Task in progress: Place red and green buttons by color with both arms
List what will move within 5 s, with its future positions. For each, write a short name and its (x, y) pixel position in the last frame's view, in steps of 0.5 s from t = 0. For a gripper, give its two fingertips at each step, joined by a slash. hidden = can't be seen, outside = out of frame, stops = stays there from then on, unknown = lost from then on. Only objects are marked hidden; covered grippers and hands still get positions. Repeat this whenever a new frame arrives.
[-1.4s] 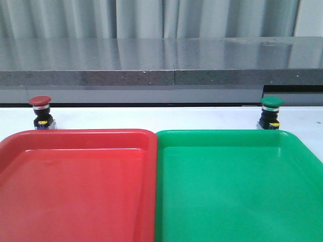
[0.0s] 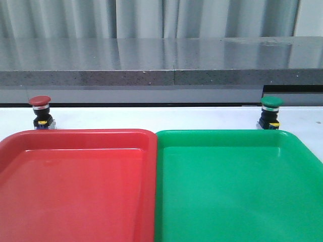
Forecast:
red push button: (42, 113) (42, 113) (42, 113) (42, 113) (42, 113) (42, 113) (42, 112) (47, 101) (64, 79) (65, 115) (65, 142)
robot's left gripper: outside outside outside outside/(32, 70) (26, 97)/(56, 93) (33, 115)/(62, 112) (42, 112)/(58, 110) (49, 98)/(64, 96) (65, 75)/(81, 72) (66, 107)/(84, 105) (63, 143)/(82, 142)

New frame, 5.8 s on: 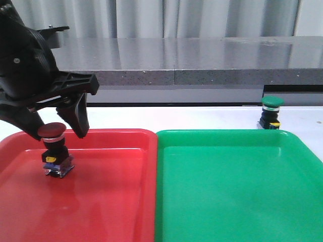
robot's left gripper: (57, 145)/(90, 142) (52, 136)/(85, 135) (52, 68)/(73, 65) (24, 4)/(24, 4) outside outside stops

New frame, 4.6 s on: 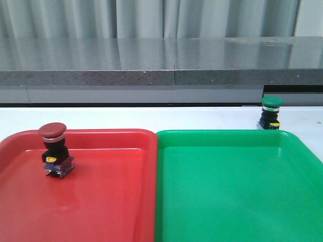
green push button: (270, 114) (270, 114) (270, 114) (270, 114) (270, 114) (270, 114) (270, 114) (272, 113) (280, 87) (262, 88) (233, 124)
robot's right gripper: outside outside outside outside outside (272, 93)/(304, 97) (256, 109)/(285, 112) (260, 119)/(279, 121) (266, 83)/(286, 86) (252, 77)/(275, 79) (210, 137)/(235, 139)

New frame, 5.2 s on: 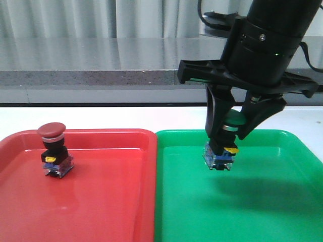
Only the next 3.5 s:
green push button: (224, 140) (222, 154) (220, 163) stops
robot's right gripper: (206, 140)/(231, 143) (207, 161)/(231, 163) (198, 160)/(236, 164) (218, 92)/(251, 100) outside outside outside outside

